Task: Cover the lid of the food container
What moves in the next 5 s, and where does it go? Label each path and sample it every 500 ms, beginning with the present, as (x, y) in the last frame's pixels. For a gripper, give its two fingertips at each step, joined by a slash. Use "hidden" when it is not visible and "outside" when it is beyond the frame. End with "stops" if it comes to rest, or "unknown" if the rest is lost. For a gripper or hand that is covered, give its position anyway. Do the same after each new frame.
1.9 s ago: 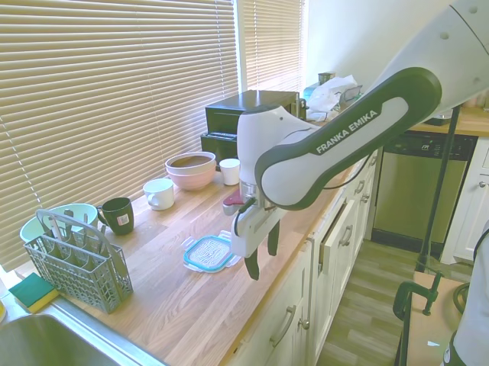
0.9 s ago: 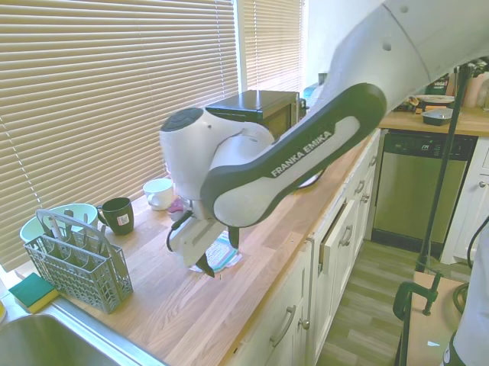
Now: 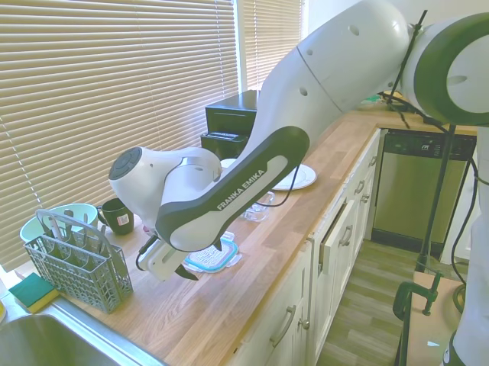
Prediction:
clear lid with blue rim: (211, 252) (211, 252) (211, 252) (212, 251) (214, 250) (218, 248) (224, 246) (210, 248) (210, 238) (221, 224) (235, 209)
robot gripper: (198, 280)/(220, 250) (199, 277)/(220, 249) (198, 275)/(218, 246) (198, 273)/(217, 245) (202, 270)/(215, 250) (208, 267)/(213, 256) (210, 259)/(212, 254) (198, 242)/(202, 238) (205, 222)/(210, 218) (219, 205)/(224, 202) (235, 191)/(239, 188)

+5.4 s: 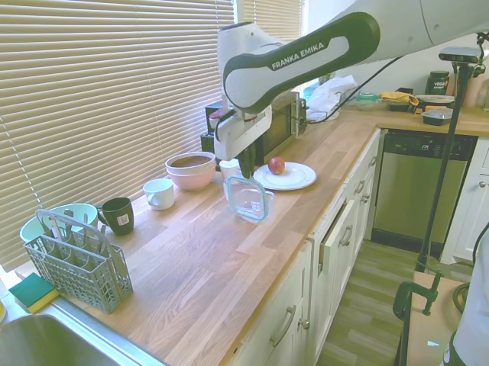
clear lid with blue rim: (247, 197) (251, 191) (255, 185) (252, 185) (248, 185) (243, 185) (241, 186) (241, 188) (244, 187) (248, 185) (254, 183)
robot gripper: (247, 179)/(251, 176) (253, 172)/(256, 170) (257, 166)/(261, 164) (253, 167)/(257, 164) (248, 167)/(252, 165) (243, 167)/(247, 165) (241, 168)/(245, 166) (242, 170)/(246, 168) (246, 169)/(250, 167) (253, 166)/(257, 164) (261, 164)/(264, 162)

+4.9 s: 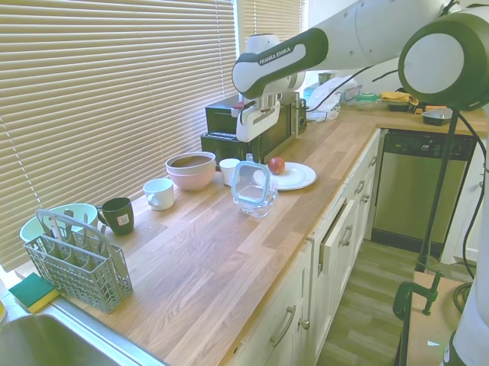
clear lid with blue rim: (251, 183) (259, 184) (262, 185) (263, 186) (261, 188) (260, 189) stops
robot gripper: (258, 164)/(261, 162) (267, 165)/(270, 163) (273, 169)/(276, 166) (274, 171)/(277, 169) (274, 175)/(277, 173) (274, 178)/(277, 176) (273, 179)/(277, 177) (273, 181)/(277, 178) (268, 176)/(275, 171) (264, 170)/(273, 164) (261, 166)/(271, 158)

